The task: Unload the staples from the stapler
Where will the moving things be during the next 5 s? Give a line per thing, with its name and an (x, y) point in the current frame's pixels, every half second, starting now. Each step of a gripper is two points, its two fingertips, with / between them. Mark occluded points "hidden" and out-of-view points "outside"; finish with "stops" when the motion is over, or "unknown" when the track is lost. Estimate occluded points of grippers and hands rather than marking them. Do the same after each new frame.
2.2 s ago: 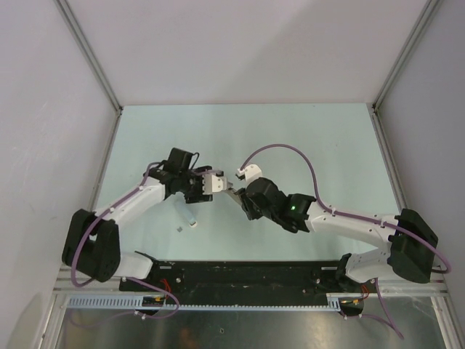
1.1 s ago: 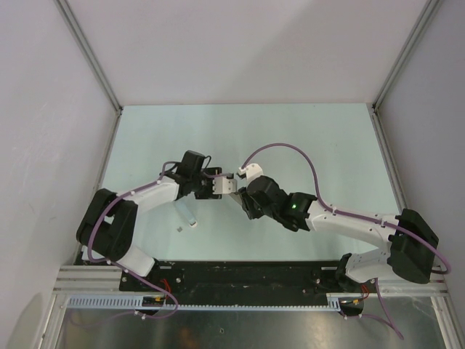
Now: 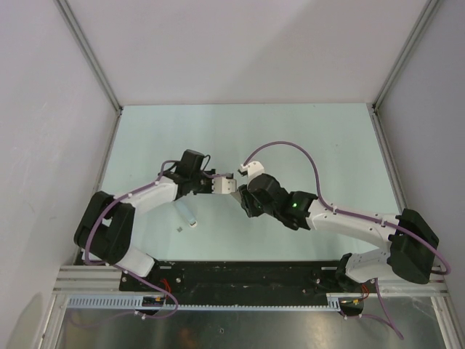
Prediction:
beige and black stapler: (235, 193) (236, 193) (237, 192) (237, 192) (238, 191) (240, 189) (240, 186) (240, 180) (241, 166) (236, 163) (226, 157)
robot's left gripper: (212, 183)/(212, 183) (208, 180)/(208, 180) (209, 184)/(209, 184) (212, 175)/(212, 175) (214, 177)/(214, 178) (217, 179)/(217, 179) (218, 176)/(218, 176) (222, 169)/(222, 170) (234, 175)/(234, 175) (229, 173)/(229, 173) (221, 169)/(223, 171)
robot's right gripper: (243, 205)/(249, 201) (240, 206)/(247, 203) (241, 210)/(247, 207) (240, 208)/(246, 205) (241, 208)/(247, 205) (244, 208)/(250, 205) (244, 207)/(250, 204) (242, 201)/(248, 198) (240, 187)/(246, 185) (235, 184)/(241, 182) (227, 176)/(233, 174)

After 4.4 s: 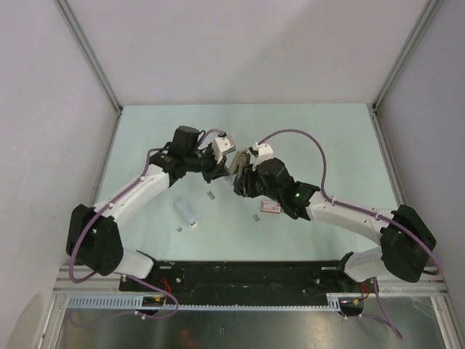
beige and black stapler: (238, 164) (227, 157) (218, 157) (213, 164) (212, 167) (212, 167) (212, 167) (212, 167) hidden hidden (212, 167)
robot's left gripper: (229, 173)/(229, 173) (222, 170)/(223, 170) (173, 142)/(188, 154) (156, 145)/(173, 152) (166, 154)/(182, 165) (183, 161)/(197, 178) (201, 180)/(208, 203) (208, 190)/(204, 213) (217, 182)/(209, 203) (220, 186)/(211, 202) (217, 192)/(212, 198)
robot's right gripper: (235, 184)/(241, 182) (228, 177)/(234, 175) (220, 169)/(226, 167) (215, 169)/(220, 166) (212, 170)/(221, 166) (228, 168)/(239, 164) (282, 188)/(293, 187) (286, 188)/(297, 189) (282, 195)/(292, 196) (281, 196)/(290, 197) (279, 200)/(286, 200)

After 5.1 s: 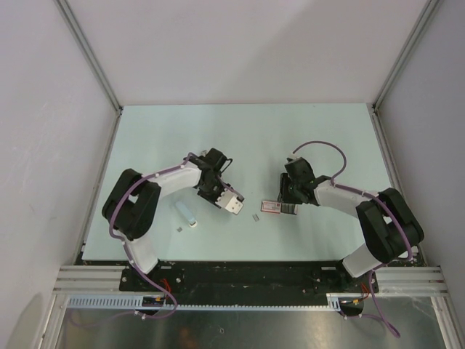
grey staple strip: hidden hidden hidden hidden (252, 205) (272, 204) (280, 203) (280, 203) hidden hidden (280, 203)
robot's left gripper: (217, 192)/(212, 199) (216, 195)/(213, 199) (215, 198)/(214, 200) (225, 192)/(225, 193) (252, 146)/(251, 150) (256, 159)/(255, 162) (256, 186)/(256, 199) (262, 203)/(261, 218) (265, 212)/(265, 228) (261, 211)/(260, 227) (247, 208)/(247, 221)
robot's right gripper: (278, 200)/(286, 200) (279, 202)/(286, 202) (278, 206)/(285, 207) (279, 194)/(291, 196) (275, 164)/(284, 162) (266, 162)/(273, 159) (296, 169)/(306, 172) (306, 190)/(315, 193) (306, 192)/(316, 195) (305, 192)/(315, 196) (304, 194)/(311, 196)

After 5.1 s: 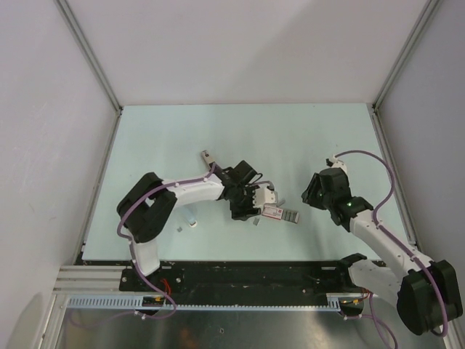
robot's left gripper: (245, 207)/(245, 219) (246, 211)/(247, 227) (258, 209)/(260, 229) (260, 209)/(261, 227) (258, 215)/(259, 226) (255, 217)/(256, 224) (246, 206)/(246, 211) (237, 199)/(239, 210) (229, 197)/(232, 207) (244, 181)/(248, 193) (270, 190)/(275, 203)
robot's right gripper: (303, 195)/(310, 197) (299, 199)/(307, 201) (300, 199)/(307, 201) (301, 199)/(306, 201) (302, 199)/(306, 200) (303, 198)/(305, 199) (303, 200)/(305, 201) (297, 206)/(299, 206) (284, 208)/(286, 208) (283, 207)/(285, 207) (306, 187)/(310, 188)

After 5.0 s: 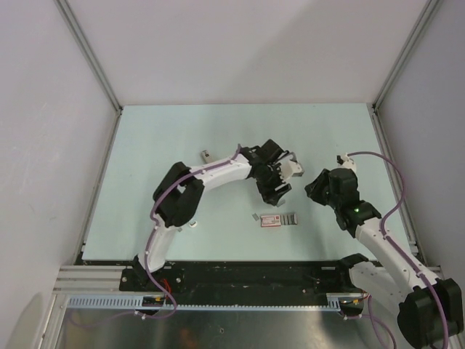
grey staple strip: (280, 203) (280, 203) (280, 203) (280, 203) (280, 203) (280, 203) (280, 203) hidden (251, 178) (250, 192) (248, 198)
robot's left gripper: (271, 191)/(276, 204) (278, 193)/(283, 205) (282, 198)/(285, 206) (283, 199)/(285, 206) (279, 201)/(281, 207) (277, 203)/(278, 205) (274, 203)/(274, 203) (262, 174)/(262, 174) (246, 176)/(246, 176) (245, 192)/(245, 192) (242, 195)/(242, 195)
robot's right gripper: (306, 187)/(310, 189) (308, 189)/(312, 191) (313, 188)/(316, 189) (315, 190)/(317, 191) (314, 192)/(317, 192) (315, 191)/(317, 192) (315, 191)/(316, 192) (312, 184)/(315, 185) (271, 175)/(275, 174) (255, 179)/(259, 176) (250, 195)/(254, 191)

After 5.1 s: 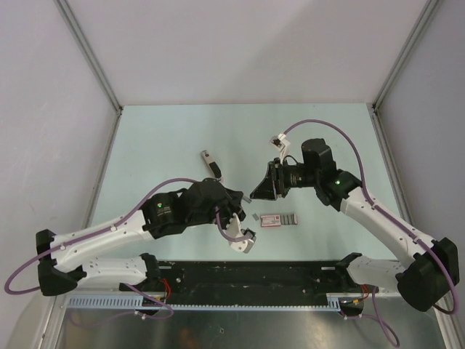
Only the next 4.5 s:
grey staple strip: (247, 199) (248, 201) (248, 203) hidden hidden (278, 199) hidden hidden hidden hidden
robot's left gripper: (242, 196)/(242, 196) (243, 199)/(243, 199) (243, 199)/(243, 199) (245, 197)/(243, 200) (244, 175)/(235, 199) (208, 151)/(218, 178) (206, 165)/(219, 190) stops
robot's right gripper: (250, 196)/(254, 193) (247, 199)/(249, 196) (245, 200)/(246, 199) (246, 200)/(247, 200) (259, 196)/(260, 196) (284, 200)/(287, 200) (285, 207)/(287, 207) (284, 216)/(286, 216) stops

